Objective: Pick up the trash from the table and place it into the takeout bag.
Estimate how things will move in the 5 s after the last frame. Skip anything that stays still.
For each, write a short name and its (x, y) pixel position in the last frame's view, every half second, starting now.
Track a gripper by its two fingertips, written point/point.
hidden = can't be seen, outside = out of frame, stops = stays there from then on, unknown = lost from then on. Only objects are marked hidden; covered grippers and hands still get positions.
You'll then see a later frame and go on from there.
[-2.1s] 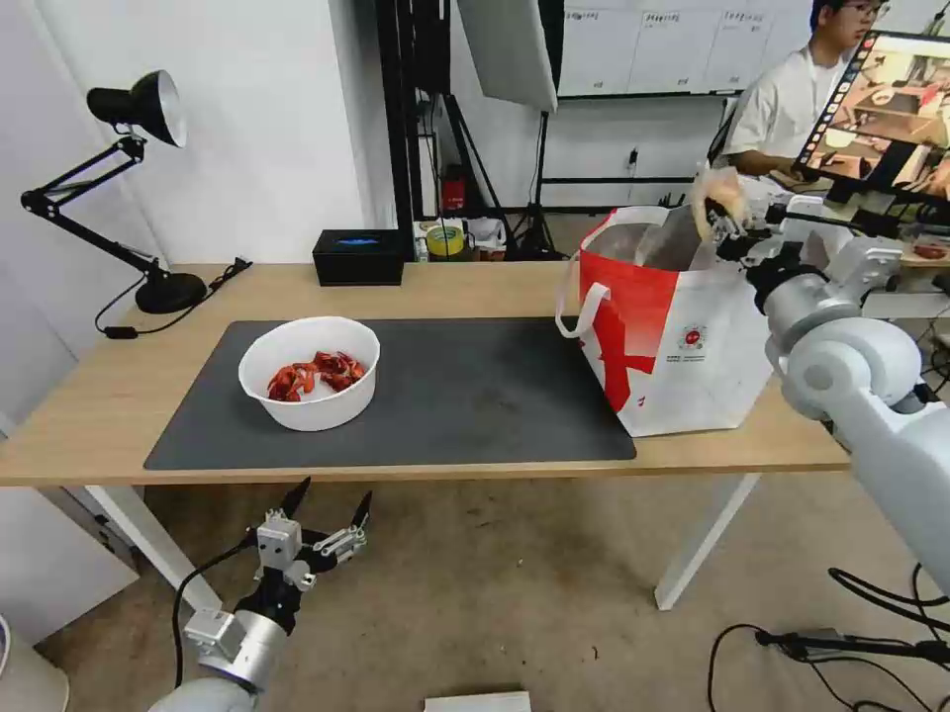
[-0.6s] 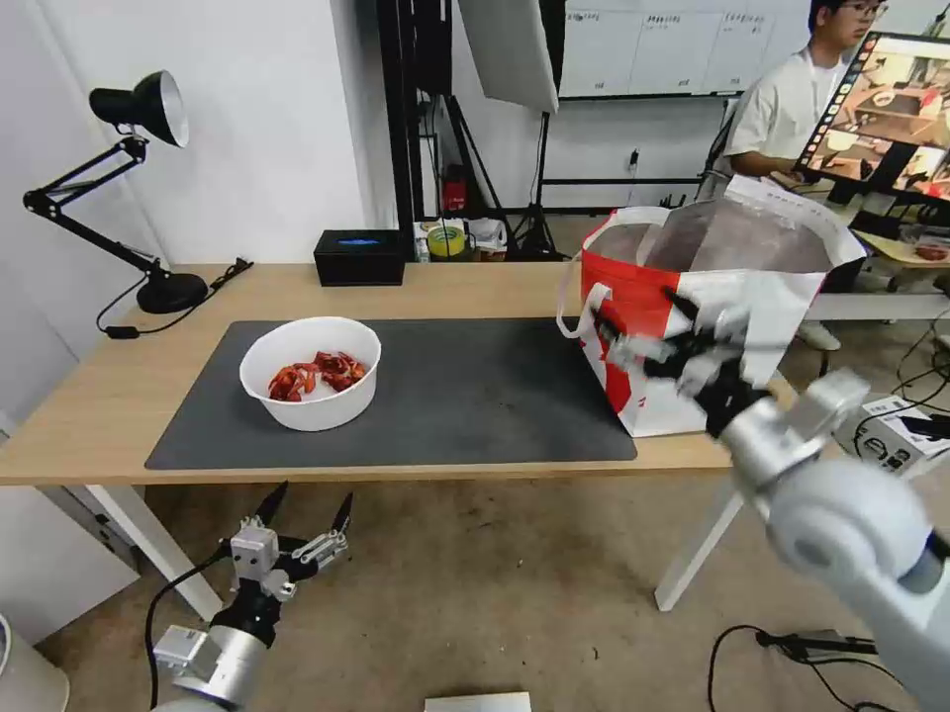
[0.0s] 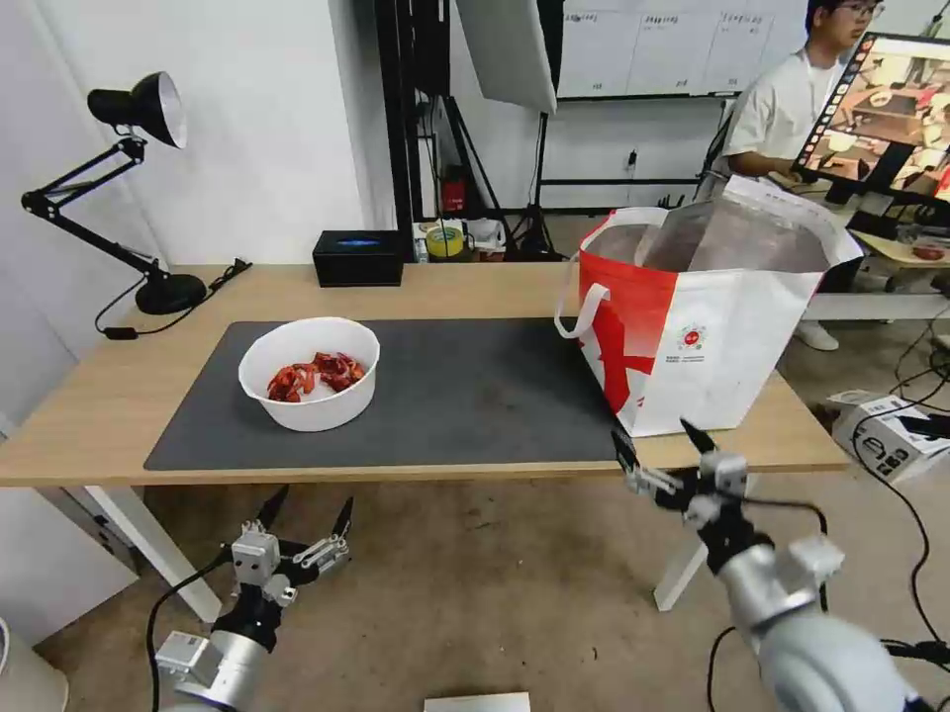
white bowl of crayfish shells: (309, 372) (309, 372) (309, 372) (309, 372) (309, 372) (309, 372) (309, 372) (309, 372) (312, 379) (321, 386) (354, 362)
robot's left gripper: (285, 491)/(352, 501) (283, 491)/(351, 501) (279, 476)/(346, 485) (228, 383)/(296, 383) (226, 345)/(287, 345) (215, 366)/(273, 362) (220, 381)/(276, 373) (239, 382)/(286, 376) (257, 383)/(273, 381) (269, 378)/(270, 378) (303, 342)/(303, 342)
robot's right gripper: (681, 429)/(615, 441) (668, 480)/(605, 489) stops

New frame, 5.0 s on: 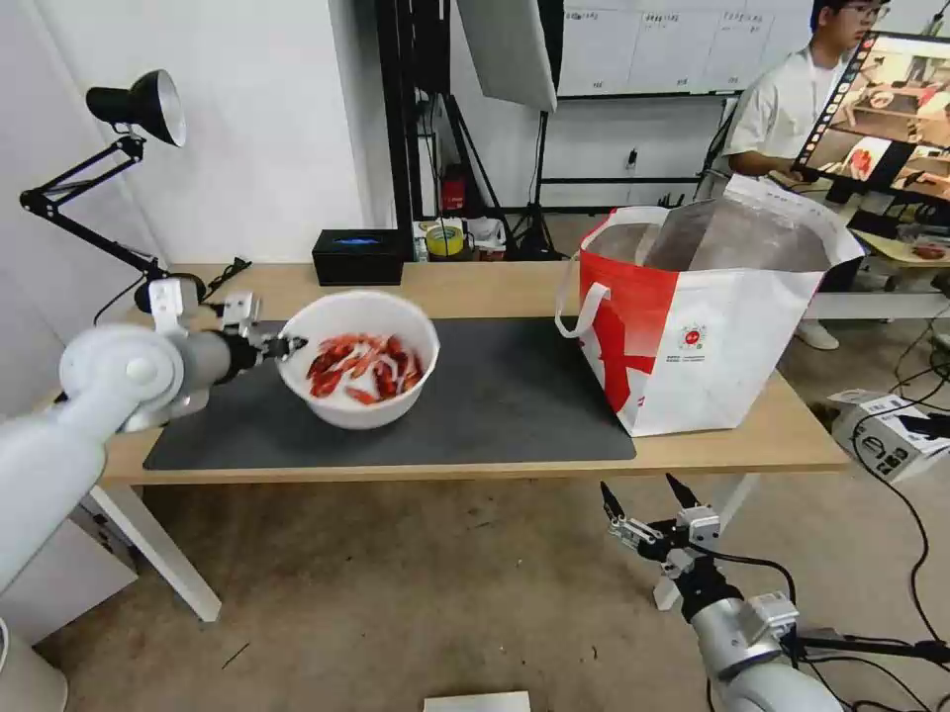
white bowl of crayfish shells: (358, 359) (430, 270) (530, 230) (630, 191) (698, 163) (689, 185) (693, 220) hidden hidden hidden hidden
robot's left gripper: (307, 336)/(307, 336) (373, 245)/(373, 245) (464, 174)/(464, 174) (580, 154)/(580, 154) (613, 153)/(613, 153) (615, 164)/(615, 164) (625, 184)/(625, 184) (638, 245)/(643, 246) (612, 248)/(652, 255) (560, 181)/(628, 191) (435, 229)/(494, 236)

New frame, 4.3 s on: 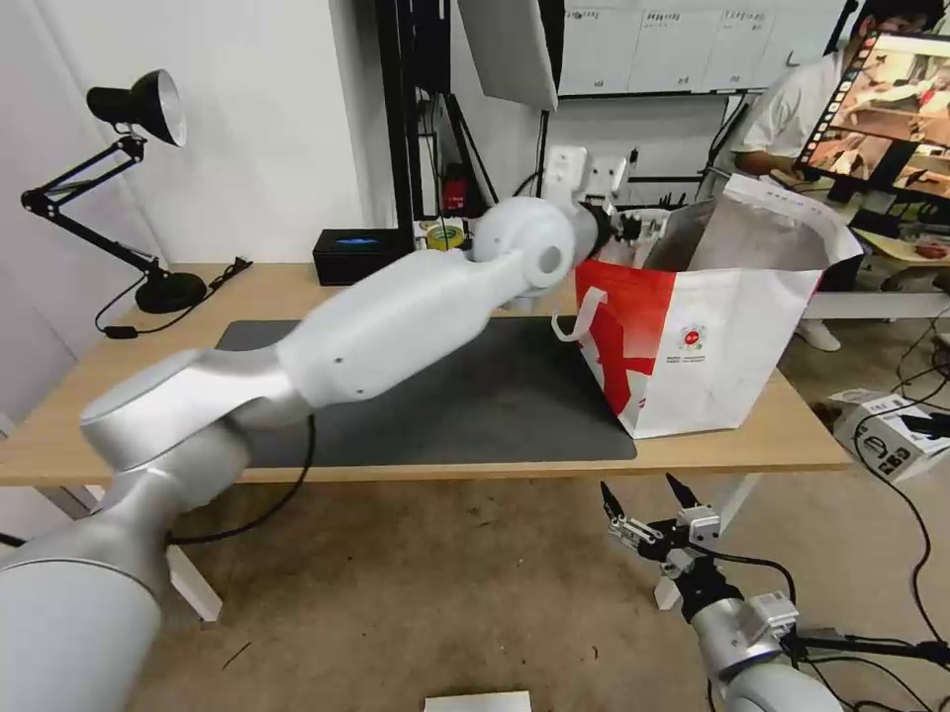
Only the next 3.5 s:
robot's left gripper: (602, 198)/(668, 205) (487, 196)/(550, 202) (360, 264)/(418, 269) (260, 317)/(322, 323) (202, 409)/(269, 410) (175, 465)/(245, 461) (184, 493)/(252, 488) (186, 495)/(254, 490)

